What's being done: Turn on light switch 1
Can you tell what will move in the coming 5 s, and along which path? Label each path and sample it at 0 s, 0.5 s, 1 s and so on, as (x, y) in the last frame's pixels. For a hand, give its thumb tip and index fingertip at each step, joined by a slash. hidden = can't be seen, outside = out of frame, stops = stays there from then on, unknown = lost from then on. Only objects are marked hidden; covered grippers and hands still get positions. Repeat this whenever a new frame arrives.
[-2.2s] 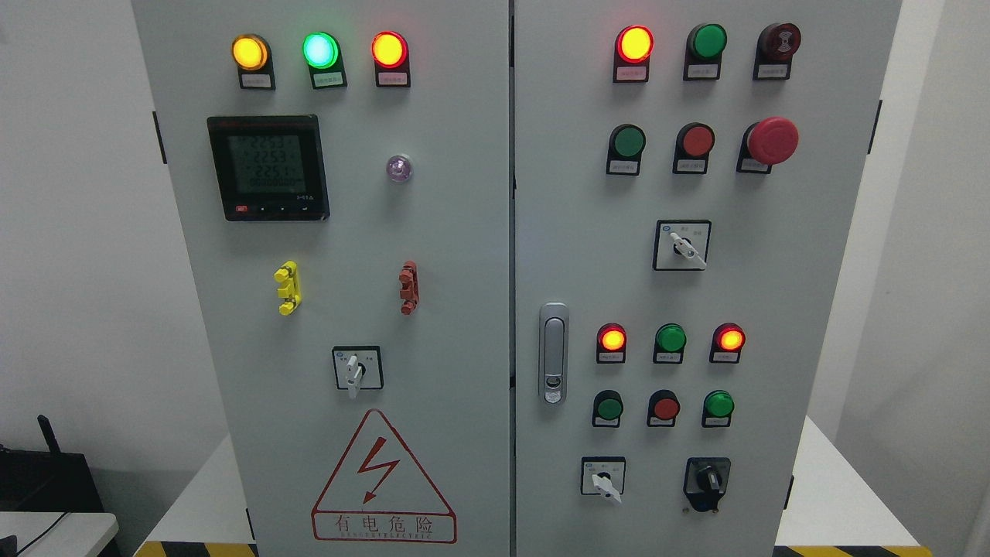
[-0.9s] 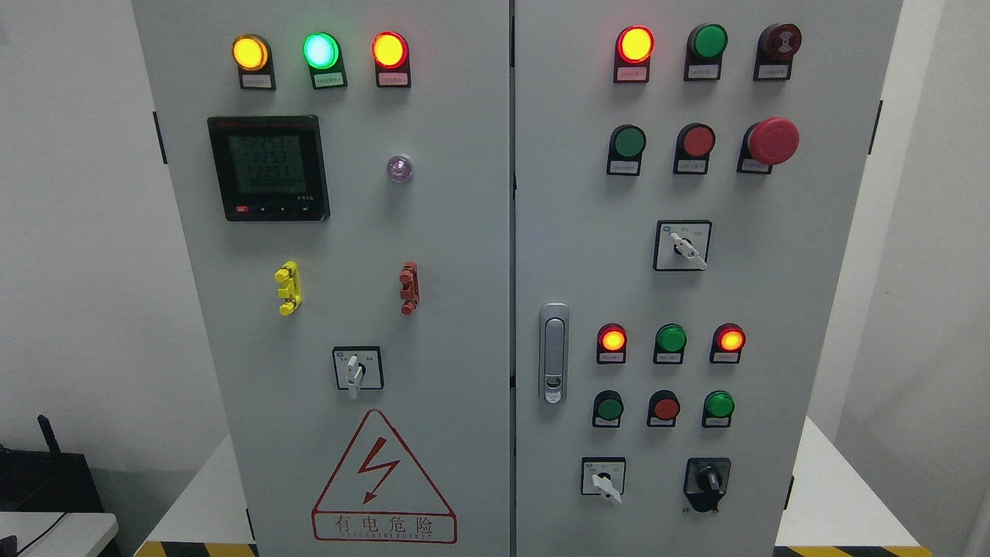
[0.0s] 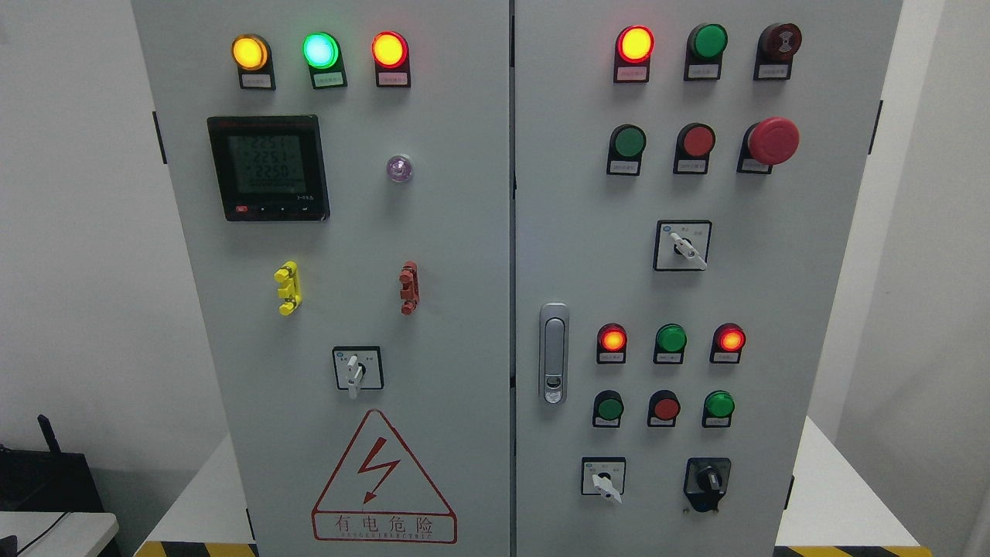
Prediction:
dark robot hand: outside outside outside outside outside (154, 541)/(148, 517) (205, 508)/(197, 494) (257, 474)/(245, 471) (301, 447)/(286, 452) (329, 433)/(311, 443) (344, 422)/(325, 435)

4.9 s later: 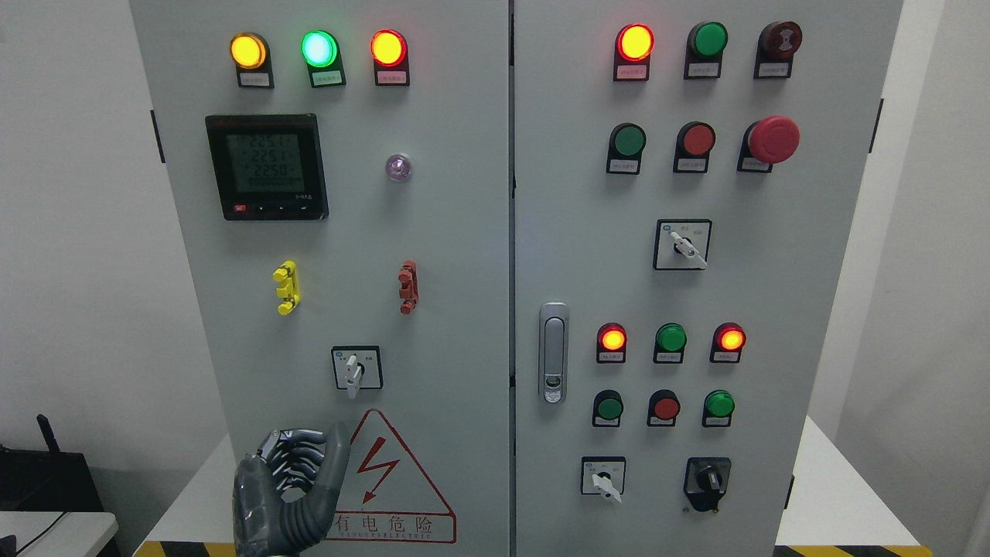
dark robot hand: (342, 424)/(323, 436) (352, 413)/(333, 426) (355, 400)/(337, 416) (360, 388)/(341, 405) (364, 378)/(344, 395) (365, 373)/(345, 390) (365, 370)/(345, 387) stops

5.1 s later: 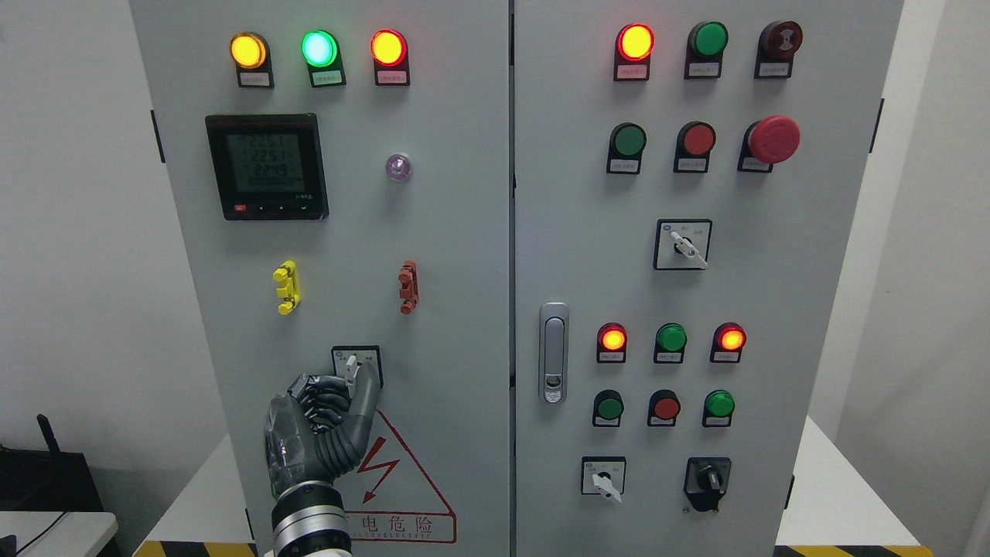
dark robot hand: (368, 364)/(345, 381) (370, 362)/(346, 381) (367, 362)/(346, 381) (365, 362)/(346, 381) (362, 362)/(345, 381) (360, 362)/(345, 381) (358, 360)/(344, 380) (351, 359)/(339, 379) stops

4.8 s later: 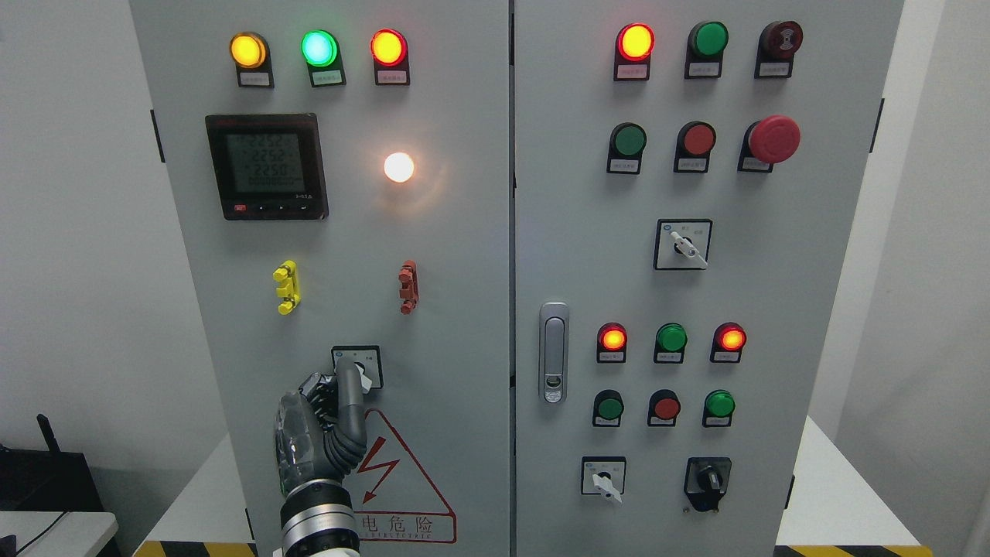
dark robot hand: (346, 360)/(336, 379) (346, 360)/(336, 379) (358, 359)/(336, 382) (360, 362)/(336, 386) (357, 374)/(333, 397) (350, 417)/(326, 426) outside outside outside outside outside

